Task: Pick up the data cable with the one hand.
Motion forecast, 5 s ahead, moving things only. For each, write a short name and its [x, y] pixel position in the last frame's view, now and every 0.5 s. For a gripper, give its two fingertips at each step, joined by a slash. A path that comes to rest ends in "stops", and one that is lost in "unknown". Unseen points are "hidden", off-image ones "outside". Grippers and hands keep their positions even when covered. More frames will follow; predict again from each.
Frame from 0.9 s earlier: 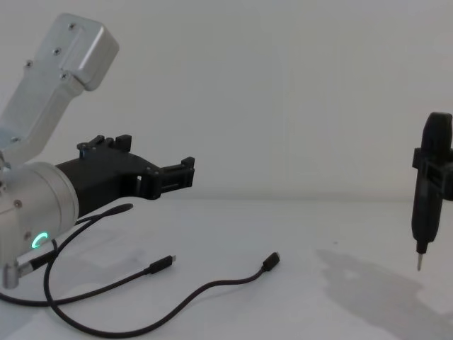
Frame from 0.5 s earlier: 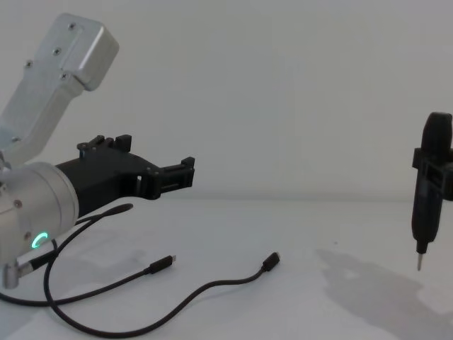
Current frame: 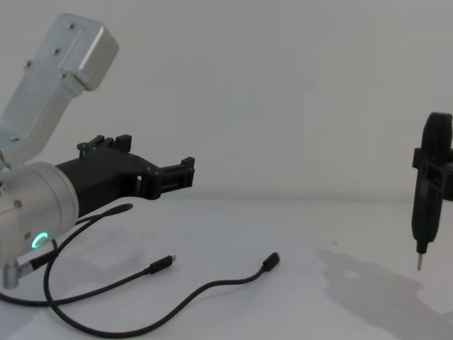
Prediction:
black voltage tester pen: [430, 185] [430, 185] [430, 185] [430, 185] [430, 185] [430, 185] [430, 185] [426, 188] [413, 181] [406, 178] [393, 176]
left gripper: [190, 171]/[126, 147] [190, 171]/[126, 147] [190, 171]/[126, 147] [208, 180]/[146, 156] [240, 211]/[179, 185] [246, 243]/[188, 213] [243, 270]/[189, 234] [244, 296]/[195, 256] [243, 297]/[195, 258] [241, 306]/[195, 266] [233, 302]/[200, 275]
right gripper: [418, 161]/[435, 157] [418, 161]/[435, 157] [418, 161]/[435, 157] [418, 161]/[435, 157] [418, 161]/[435, 157] [418, 161]/[435, 157] [417, 162]/[435, 158] [413, 164]/[431, 160] [401, 158]/[418, 154] [394, 157]/[411, 152] [381, 154]/[399, 150]

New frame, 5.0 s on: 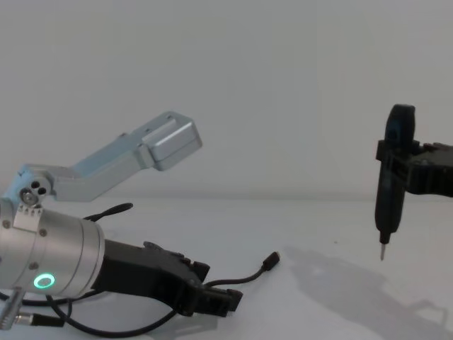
black voltage tester pen: [393, 176] [362, 176] [345, 178] [327, 179] [309, 181] [291, 182] [278, 183] [275, 185] stops
left gripper: [233, 302]/[200, 275] [219, 294]/[209, 283] [218, 293]/[209, 283] stops
right gripper: [381, 154]/[399, 150] [351, 154]/[368, 150] [334, 156]/[350, 152] [317, 158]/[333, 155] [299, 160]/[315, 156] [281, 161]/[296, 158] [268, 163]/[283, 159] [264, 165]/[280, 162] stops

